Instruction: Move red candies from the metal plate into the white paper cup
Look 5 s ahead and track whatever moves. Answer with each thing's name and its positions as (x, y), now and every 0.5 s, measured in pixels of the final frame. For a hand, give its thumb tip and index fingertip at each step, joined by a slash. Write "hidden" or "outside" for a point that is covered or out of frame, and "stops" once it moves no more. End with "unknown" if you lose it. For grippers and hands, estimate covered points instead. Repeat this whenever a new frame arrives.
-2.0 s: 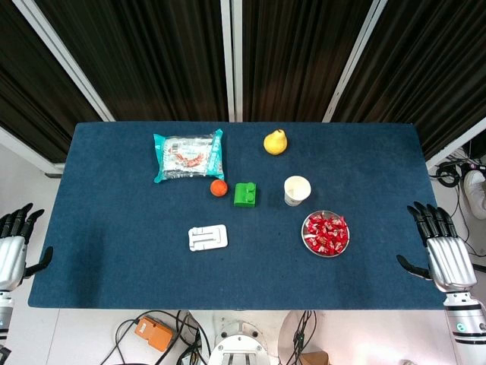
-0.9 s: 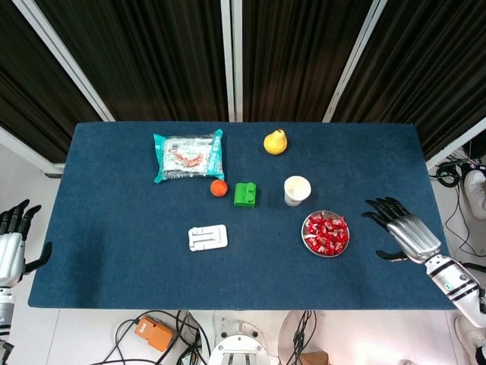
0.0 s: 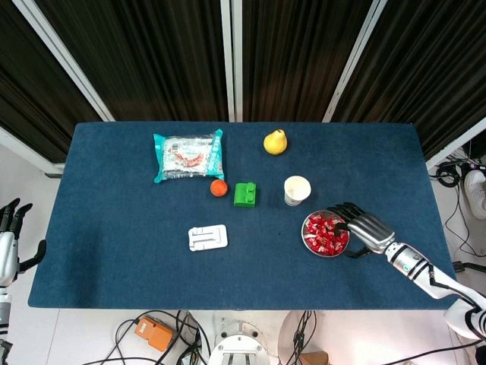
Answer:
red wrapped candy: (338, 242) (338, 242) (339, 244) (340, 243) (339, 227) (327, 201) (307, 182) (300, 180) (295, 193) stops
right robot hand: (345, 253)/(336, 230) (335, 248)/(327, 230) (333, 252)/(323, 233) (335, 250)/(329, 236) (335, 231)/(331, 221) (326, 206)/(324, 197) (307, 186)/(303, 177) (299, 184)/(295, 177) (301, 183)/(292, 170) (327, 208)/(313, 183) (341, 239)/(329, 211)

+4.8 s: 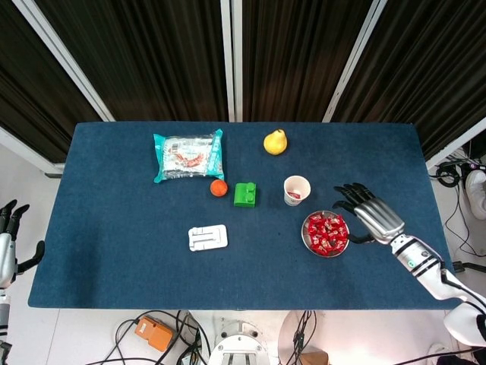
red wrapped candy: (312, 228) (312, 228) (312, 229) (312, 229) (313, 231) (313, 228) (314, 211) (303, 196) (292, 187) (295, 195) (295, 195)
right robot hand: (348, 236)/(333, 207) (331, 242)/(323, 218) (323, 240)/(315, 219) (315, 238)/(308, 219) (316, 237)/(310, 224) (317, 233)/(312, 222) (316, 216)/(312, 205) (305, 200)/(301, 190) (295, 190)/(290, 178) (300, 191)/(289, 176) (325, 214)/(313, 190)

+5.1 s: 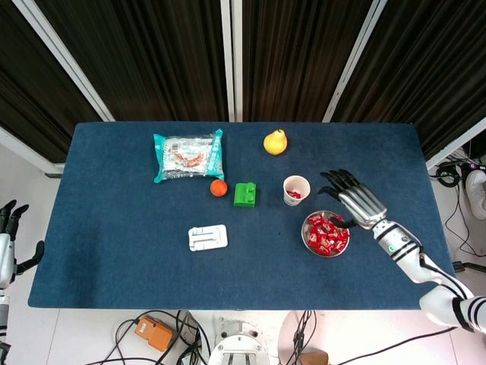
red wrapped candy: (327, 227) (327, 227) (327, 227) (327, 227) (327, 228) (325, 229) (324, 231) (324, 231) (327, 222) (324, 194) (305, 180)
right robot hand: (330, 218)/(318, 192) (348, 234)/(337, 211) (337, 230)/(327, 209) (334, 232)/(325, 214) (333, 235)/(327, 220) (330, 235)/(325, 223) (327, 237)/(325, 226) (327, 235)/(326, 227) (332, 226)/(330, 217) (330, 198)/(327, 190) (310, 184)/(308, 176)

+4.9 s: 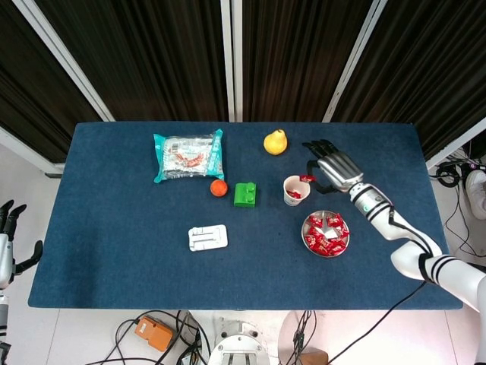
red wrapped candy: (307, 179) (298, 186) (296, 195) stops
red wrapped candy: (314, 232) (314, 232) (314, 232) (314, 232) (314, 232) (315, 232) (317, 233) (319, 234) (321, 233) (323, 224) (321, 198)
right robot hand: (312, 182)/(310, 174) (304, 189)/(300, 181) (308, 187)/(299, 174) (320, 222)/(313, 205) (325, 239)/(316, 221) (321, 241)/(312, 225) (320, 241)/(311, 227) (319, 240)/(314, 228) (320, 238)/(316, 228) (323, 229)/(319, 219) (319, 202)/(316, 192)

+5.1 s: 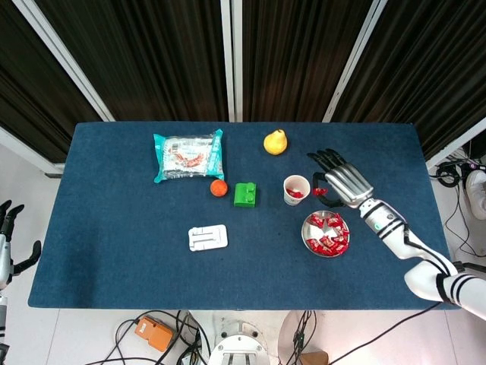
red wrapped candy: (320, 192) (297, 183) (300, 185) (293, 189) stops
red wrapped candy: (316, 221) (316, 221) (316, 221) (316, 221) (316, 221) (316, 221) (319, 222) (322, 223) (323, 224) (323, 224) (324, 205)
right robot hand: (318, 195)/(315, 186) (295, 187)/(292, 178) (299, 189)/(295, 180) (305, 190)/(293, 170) (338, 226)/(326, 205) (326, 226)/(316, 209) (323, 229)/(314, 215) (322, 229)/(315, 217) (323, 229)/(317, 219) (323, 228)/(319, 219) (323, 210)/(322, 200)

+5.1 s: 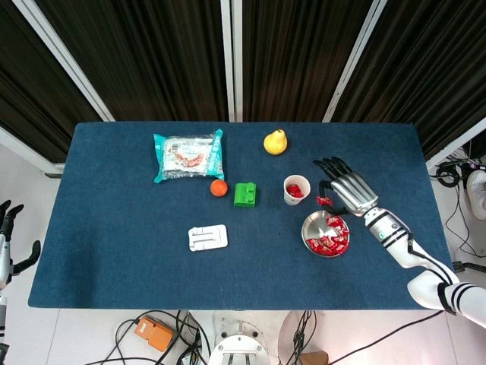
red wrapped candy: (324, 201) (309, 181) (296, 187) stops
right robot hand: (323, 205)/(322, 195) (309, 186)/(307, 176) (300, 189)/(296, 179) (311, 192)/(301, 176) (337, 228)/(327, 210) (349, 240)/(340, 217) (349, 251)/(340, 228) (344, 254)/(335, 236) (341, 254)/(335, 241) (341, 252)/(336, 242) (342, 249)/(337, 240)

